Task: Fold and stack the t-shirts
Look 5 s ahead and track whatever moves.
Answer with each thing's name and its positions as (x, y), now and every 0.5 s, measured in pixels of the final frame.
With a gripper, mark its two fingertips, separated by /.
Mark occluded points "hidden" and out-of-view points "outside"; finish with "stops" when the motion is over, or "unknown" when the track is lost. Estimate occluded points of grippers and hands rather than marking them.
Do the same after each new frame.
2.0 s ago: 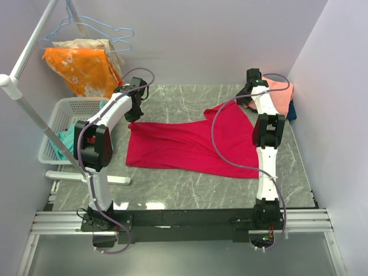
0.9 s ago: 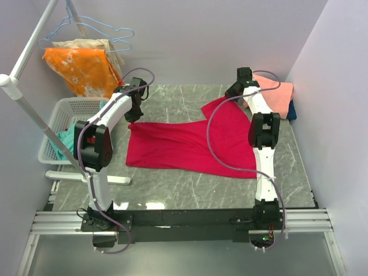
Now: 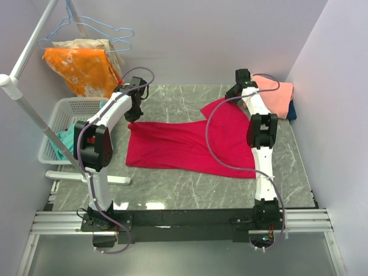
robot's right gripper: (226, 100)/(227, 101) (228, 100)/(230, 101) (236, 85)/(240, 88) (244, 119)/(249, 121) (242, 136)/(247, 138) (233, 132)/(241, 135) (232, 138)/(240, 140) (235, 147)/(243, 150) (234, 121)/(242, 123) (228, 113)/(234, 116) (227, 95)/(233, 98)

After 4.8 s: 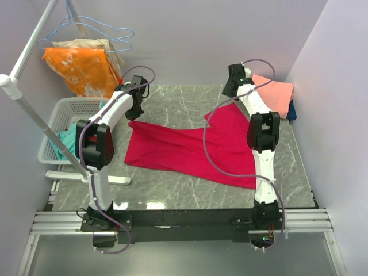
red t-shirt: (203, 151) (203, 151) (203, 151) (203, 151) (203, 151) (203, 151) (203, 148) (202, 144) (203, 144) (203, 142) (201, 142)
robot's left gripper: (132, 120)/(132, 119) (132, 120)/(133, 120) (132, 120)/(132, 120) (132, 120)/(132, 120) (132, 120)/(132, 120) (132, 120)/(132, 120) (132, 114)/(132, 114) (133, 109)/(134, 108) (136, 115)/(137, 115) (135, 110)/(136, 110) (136, 109)/(136, 109)
robot's right gripper: (227, 95)/(233, 98) (231, 99)/(238, 102) (232, 104)/(238, 108) (232, 105)/(237, 108) (236, 109)/(241, 111) (241, 111)/(241, 111) (246, 106)/(246, 106) (253, 97)/(253, 97) (256, 95)/(256, 95) (260, 93)/(260, 93) (265, 91)/(265, 91)

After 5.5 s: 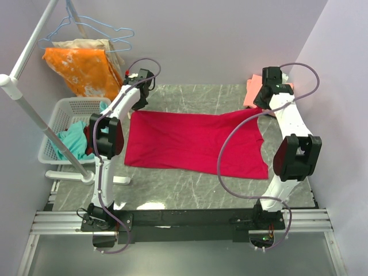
red t-shirt: (198, 143) (197, 145) (197, 150) stops
robot's left gripper: (135, 110)/(136, 110) (134, 115)/(134, 115) (133, 123)/(133, 123) (133, 133)/(133, 133) (132, 133)/(132, 133) (127, 143)/(130, 142) (130, 138)/(133, 136) (139, 135)/(141, 134) stops
robot's right gripper: (261, 106)/(261, 106) (264, 108)/(264, 108) (260, 133)/(260, 133) (257, 151)/(257, 151) (259, 153)/(259, 153) (257, 157)/(261, 160) (253, 155)/(254, 156) (244, 142)/(246, 143) (233, 140)/(235, 142) (231, 140)/(233, 141) (233, 140)/(236, 141)

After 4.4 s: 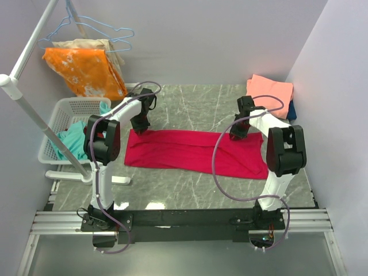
robot's right gripper: (231, 138)/(233, 139) (233, 140)/(236, 141) (233, 142)/(235, 142) (232, 143)/(232, 143) (225, 156)/(225, 156) (208, 166)/(226, 171) (223, 144)/(234, 148) (231, 160)/(237, 162) (223, 170)/(227, 171) (237, 154)/(241, 156) (248, 155)/(251, 156)

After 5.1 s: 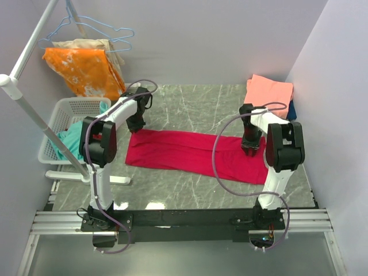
red t-shirt: (199, 155) (211, 150) (218, 147) (217, 147) (216, 147) stops
robot's left gripper: (132, 133)/(135, 132) (131, 135)/(133, 135) (140, 133)/(142, 132) (151, 137)/(153, 136) (150, 139)/(152, 138) (147, 137)/(149, 137) stops
robot's right gripper: (249, 155)/(253, 156) (263, 144)/(265, 145) (244, 120)/(246, 120) (197, 139)/(199, 139) (173, 150)/(174, 149) (165, 163)/(166, 162) (163, 171)/(163, 171) (166, 168)/(166, 168) (156, 159)/(156, 159) (149, 158)/(149, 158) (148, 166)/(148, 166)

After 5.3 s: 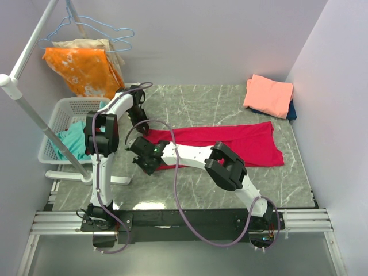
robot's left gripper: (146, 136)/(148, 135) (146, 135)/(148, 134) (143, 134)/(145, 133) (145, 132)/(147, 132) (146, 132)/(148, 131) (144, 133)/(146, 132) (143, 131)/(144, 131) (140, 125)/(142, 124) (150, 133)/(152, 133) (147, 141)/(150, 141) (145, 144)/(148, 143)
robot's right gripper: (148, 173)/(148, 173) (147, 168)/(147, 168) (179, 122)/(181, 121) (186, 129)/(189, 129) (190, 135)/(192, 135) (193, 142)/(194, 142) (194, 144)/(195, 144) (190, 129)/(191, 129) (192, 125)/(194, 125) (194, 133)/(196, 133) (195, 137)/(196, 137)

